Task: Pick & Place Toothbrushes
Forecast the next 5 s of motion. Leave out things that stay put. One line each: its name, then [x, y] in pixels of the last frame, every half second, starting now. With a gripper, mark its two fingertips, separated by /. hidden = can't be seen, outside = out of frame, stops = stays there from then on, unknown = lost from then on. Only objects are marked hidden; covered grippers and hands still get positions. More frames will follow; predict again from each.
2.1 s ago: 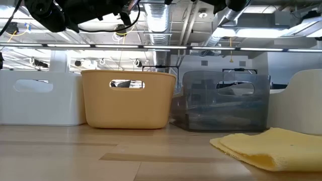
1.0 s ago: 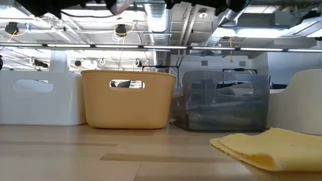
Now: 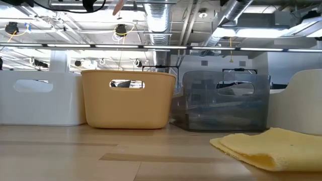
packaged pink toothbrush: [120, 3] [105, 24] [97, 34] [89, 38] [82, 53] [83, 66] [77, 75] [64, 92] [61, 96] stops
robot's right gripper: outside [103, 7]/[102, 7] [96, 44]/[96, 43] [87, 47]/[87, 46] [84, 67]/[83, 66] [86, 81]/[86, 80] [85, 80]/[82, 76] [80, 75]/[78, 71] [79, 78]/[76, 74] [61, 72]/[61, 72] [45, 62]/[45, 62]

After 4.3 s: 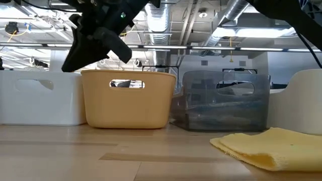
packaged pink toothbrush: [61, 96] [63, 96] [64, 96] [65, 97] [72, 98] [72, 98] [72, 98] [70, 98] [68, 97] stops
white plastic bin: [41, 98] [45, 98] [50, 99] [54, 99] [61, 99] [61, 99] [61, 99] [60, 99] stops
robot's right gripper: [67, 71]/[67, 71] [45, 60]/[45, 60] [41, 61]/[41, 61] [40, 74]/[40, 74] [55, 70]/[55, 70] [66, 75]/[66, 75] [71, 80]/[71, 80] [63, 80]/[63, 80] stops

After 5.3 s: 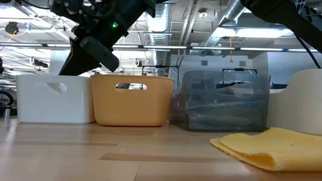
robot's left gripper: outside outside outside outside outside outside outside outside outside [117, 36]/[120, 34] [112, 78]/[115, 76]
robot's right gripper: [63, 79]/[63, 79] [63, 79]/[63, 79] [68, 81]/[68, 81] [76, 61]/[76, 61] [111, 9]/[111, 9] [150, 25]/[150, 25] [190, 25]/[190, 25] [224, 22]/[224, 22] [223, 41]/[223, 41] [205, 60]/[205, 60] [204, 75]/[204, 75]

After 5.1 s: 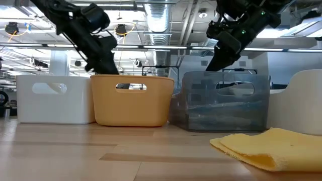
packaged green toothbrush: hidden hidden hidden hidden hidden hidden hidden hidden [135, 58] [136, 38] [137, 17]
robot's left gripper: [116, 78]/[119, 76] [129, 60]/[132, 57] [129, 60]/[131, 58] [134, 75]/[136, 74] [130, 100]/[131, 100] [127, 112]/[129, 112] [126, 113]/[126, 113] [132, 97]/[132, 97] [141, 51]/[141, 51] outside outside
robot's right gripper: [204, 75]/[204, 75] [205, 73]/[205, 73] [203, 70]/[203, 70] [200, 66]/[200, 66] [195, 64]/[195, 64] [194, 64]/[194, 64] [194, 64]/[194, 64] [194, 64]/[194, 64] [188, 53]/[188, 53] outside outside

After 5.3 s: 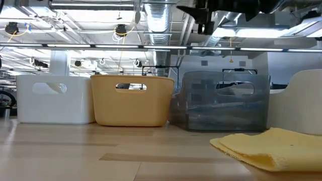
packaged green toothbrush: [137, 5] [150, 3] [157, 3] [160, 3] [162, 4] [163, 5] [162, 3] [153, 1] [163, 12] [172, 23] [162, 46]
robot's right gripper: outside/[176, 5] outside outside outside outside outside outside outside outside [167, 30]/[167, 31] [157, 49]/[158, 49]

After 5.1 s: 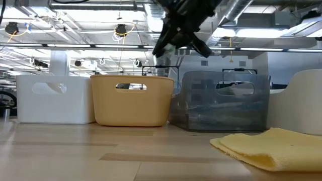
packaged green toothbrush: [159, 51] [157, 52] [156, 56] [149, 67] [146, 76] [149, 79] [149, 80] hidden hidden hidden hidden
robot's right gripper: [154, 55]/[155, 56] [156, 61]/[157, 62] [160, 61]/[161, 62] [144, 77]/[145, 78] [144, 88]/[145, 89] [143, 88]/[147, 90] [140, 86]/[144, 88] [136, 83]/[145, 89] [145, 41]/[155, 49] [209, 21]/[215, 23] outside

